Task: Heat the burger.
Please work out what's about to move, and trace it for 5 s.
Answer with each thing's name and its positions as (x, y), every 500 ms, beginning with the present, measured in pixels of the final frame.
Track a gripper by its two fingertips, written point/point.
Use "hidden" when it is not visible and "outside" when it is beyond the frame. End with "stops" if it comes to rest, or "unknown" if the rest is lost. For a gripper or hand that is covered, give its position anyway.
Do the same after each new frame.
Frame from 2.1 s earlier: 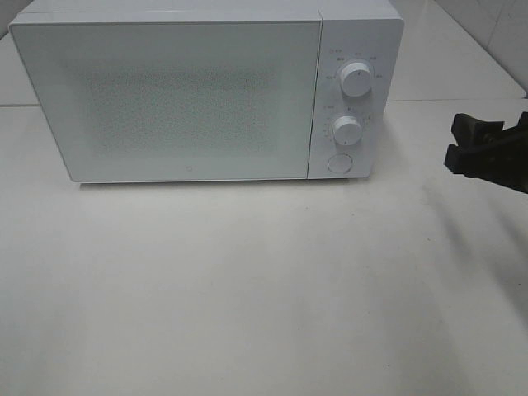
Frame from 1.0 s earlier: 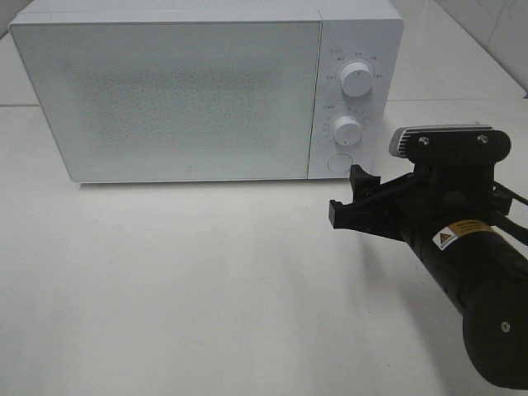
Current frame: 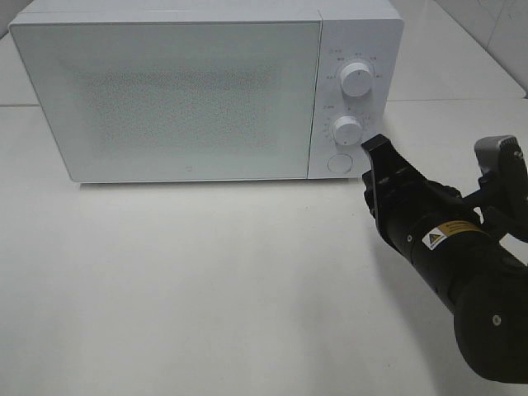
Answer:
white microwave door: (177, 101) (177, 101) (177, 101) (177, 101) (177, 101) (177, 101) (177, 101) (177, 101) (176, 105) (170, 120) (124, 166)
black robot gripper: (367, 173)/(370, 177) (370, 177)/(371, 183) (371, 181)/(372, 187) (366, 178)/(367, 184) (355, 172)/(356, 178) (341, 167)/(341, 172) (335, 163)/(335, 168) (337, 162)/(337, 167) stops

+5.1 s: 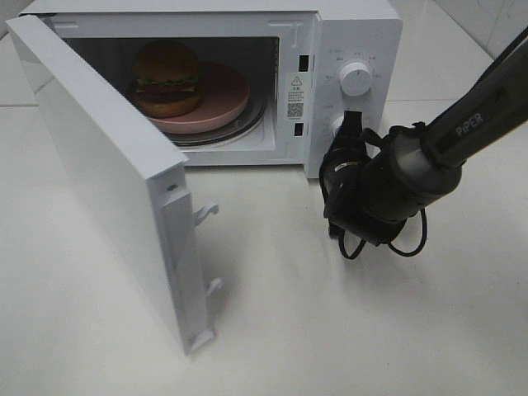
white microwave door: (118, 172) (67, 197) (52, 202) stops
black robot gripper: (338, 160)/(338, 165) (339, 159)/(339, 164) (338, 159)/(339, 164) (333, 168)/(334, 173) (331, 193)/(334, 196) (352, 205)/(355, 208) (392, 183)/(390, 196) (372, 162)/(376, 201) (345, 120)/(352, 197) (311, 89)/(323, 192) (260, 79)/(281, 186)

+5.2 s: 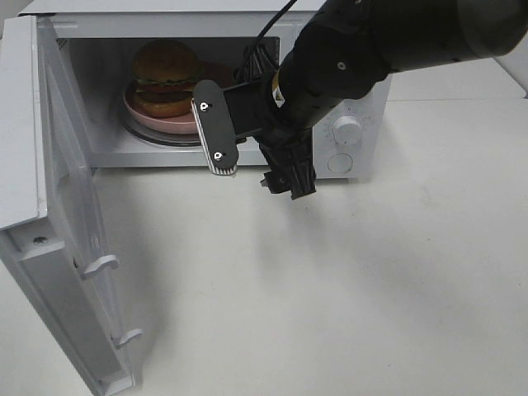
pink plate: (186, 97) (186, 97) (186, 97) (186, 97) (186, 97) (186, 97) (193, 98) (200, 97) (201, 96) (187, 104) (174, 114)
burger: (167, 78) (167, 78) (167, 78) (167, 78) (167, 78) (167, 77) (174, 75) (185, 73) (184, 72) (168, 78) (154, 86)
black robot gripper: (236, 75)/(262, 182) (224, 76)/(243, 175) (211, 76)/(224, 167) (199, 77)/(205, 160) (197, 77)/(204, 150) (193, 86)/(197, 138) (190, 104)/(192, 128) (192, 111)/(193, 121) (194, 110)/(195, 120) (186, 120)/(187, 130) (179, 131)/(181, 142)

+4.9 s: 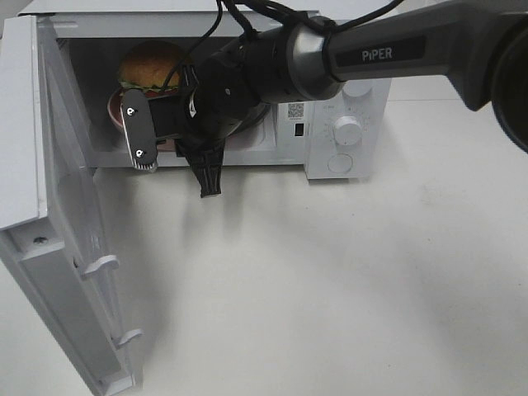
pink plate: (176, 111) (168, 126) (162, 141) (180, 159) (210, 178) (242, 190) (279, 203) (321, 221) (386, 219) (447, 212) (505, 206)
burger: (156, 83) (146, 98) (136, 115) (152, 134) (179, 150) (207, 159) (239, 168) (278, 186) (341, 178) (418, 172) (497, 169)
black robot gripper: (180, 128)/(182, 139) (176, 144)/(177, 155) (175, 161)/(177, 172) (200, 182)/(202, 193) (238, 204)/(239, 216) (276, 221)/(277, 233) (322, 238)/(320, 253) (371, 262)/(368, 278) (436, 259)/(431, 274) (478, 248)/(475, 263) (514, 238)/(513, 251)

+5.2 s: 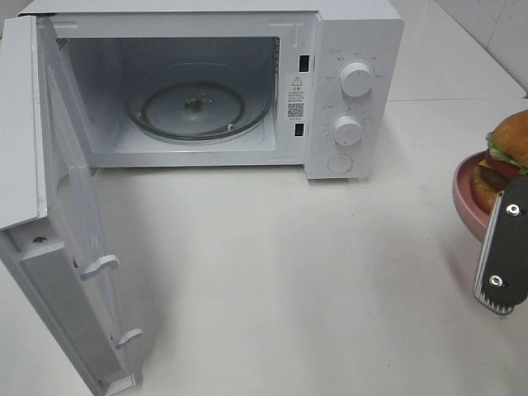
pink plate: (526, 203) hidden hidden hidden hidden hidden hidden hidden hidden (526, 276) (526, 276)
black robot gripper: (526, 233)/(526, 247) (526, 227)/(526, 239) (526, 253)/(526, 264) (526, 263)/(526, 273) (526, 266)/(526, 276) (526, 271)/(526, 281) (526, 285)/(526, 295) (526, 264)/(516, 312) (526, 238)/(485, 310) (526, 217)/(473, 279) (526, 219)/(526, 279)

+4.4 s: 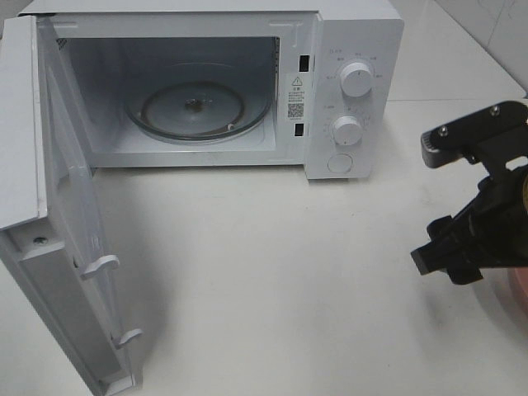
black robot gripper: (526, 216)/(459, 279) (526, 219)/(526, 279) outside outside outside outside outside outside outside outside outside

